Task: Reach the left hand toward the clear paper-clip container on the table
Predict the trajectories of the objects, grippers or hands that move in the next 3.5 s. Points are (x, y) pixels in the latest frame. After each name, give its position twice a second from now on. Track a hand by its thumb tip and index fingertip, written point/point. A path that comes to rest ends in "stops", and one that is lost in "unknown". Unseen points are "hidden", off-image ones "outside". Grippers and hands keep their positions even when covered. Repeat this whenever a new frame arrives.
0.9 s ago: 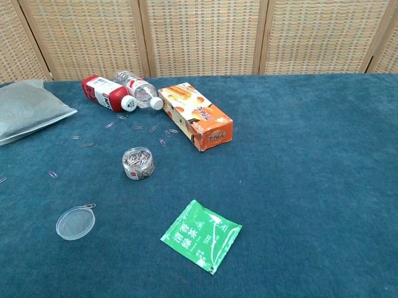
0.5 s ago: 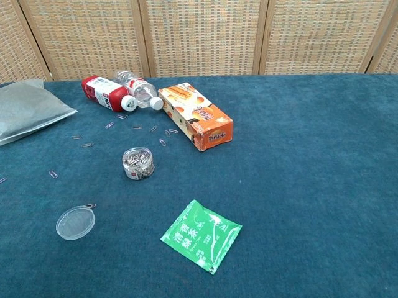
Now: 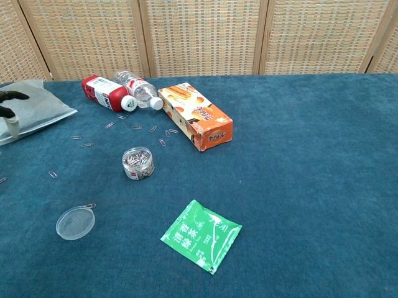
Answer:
purple paper clip: (53, 174) (53, 174) (53, 175) (50, 176) (45, 176) (69, 139) (113, 132) (119, 144)
robot hand: (0, 153)/(16, 137) (30, 168)/(42, 156) (49, 178)/(57, 169) (49, 178)/(53, 173) (48, 179)/(48, 175) (72, 141)/(71, 137) (116, 135)/(115, 132) (121, 147)/(121, 144)

